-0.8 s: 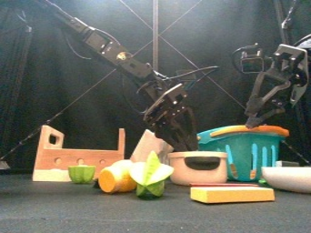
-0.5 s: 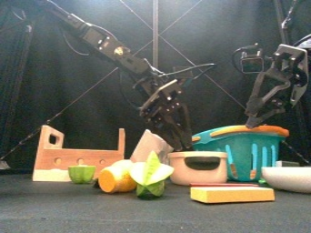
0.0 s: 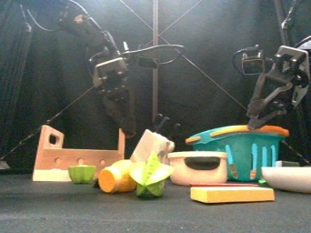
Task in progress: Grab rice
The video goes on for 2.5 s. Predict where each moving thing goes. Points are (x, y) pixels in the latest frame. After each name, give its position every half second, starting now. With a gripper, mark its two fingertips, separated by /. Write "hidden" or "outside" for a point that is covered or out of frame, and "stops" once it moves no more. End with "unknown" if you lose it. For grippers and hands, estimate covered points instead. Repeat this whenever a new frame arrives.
robot's left gripper: (131, 125)/(132, 122) (86, 127)/(78, 126) (61, 147)/(52, 149) (62, 152)/(55, 154) (58, 158)/(49, 160) (53, 169)/(45, 172)

